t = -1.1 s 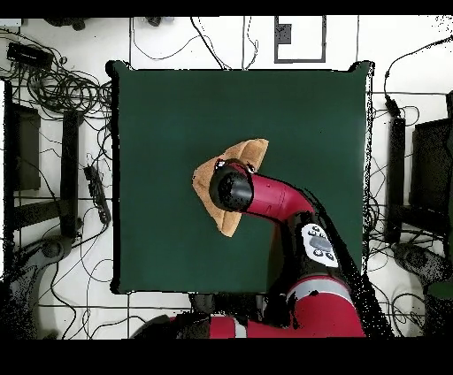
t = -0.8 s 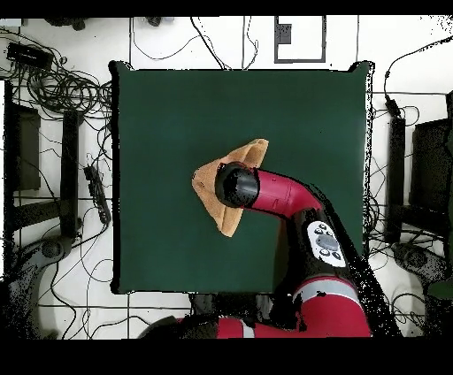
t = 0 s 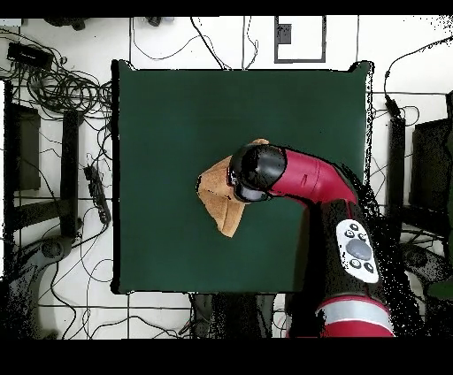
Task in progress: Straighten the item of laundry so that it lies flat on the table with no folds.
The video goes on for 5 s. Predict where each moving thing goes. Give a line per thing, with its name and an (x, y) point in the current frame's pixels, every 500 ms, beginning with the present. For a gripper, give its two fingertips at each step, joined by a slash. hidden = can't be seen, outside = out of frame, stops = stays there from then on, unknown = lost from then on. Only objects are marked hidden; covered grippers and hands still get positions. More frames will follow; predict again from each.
orange towel: (229, 183) (231, 184) (237, 183) (238, 182) (229, 180) (223, 175) (213, 170) (205, 168) (198, 168) (192, 165) (190, 163)
gripper: (247, 183)/(247, 183) (257, 177)/(257, 177) (273, 180)/(273, 180) (274, 172)/(274, 172) (230, 162)/(230, 162) (196, 160)/(196, 160) (183, 163)/(183, 163) (169, 158)/(169, 158) (152, 145)/(152, 145) (142, 135)/(147, 139) (138, 129)/(149, 137)

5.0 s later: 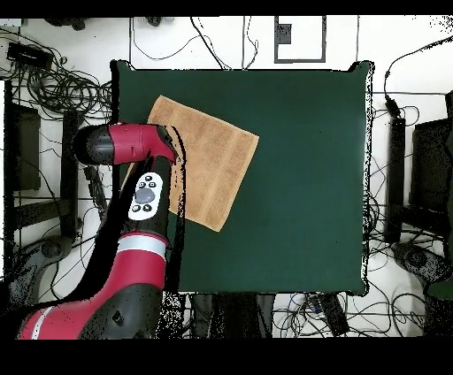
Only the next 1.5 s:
gripper: (138, 129)/(149, 137) (145, 127)/(156, 135) (195, 122)/(204, 133) (248, 115)/(257, 127)

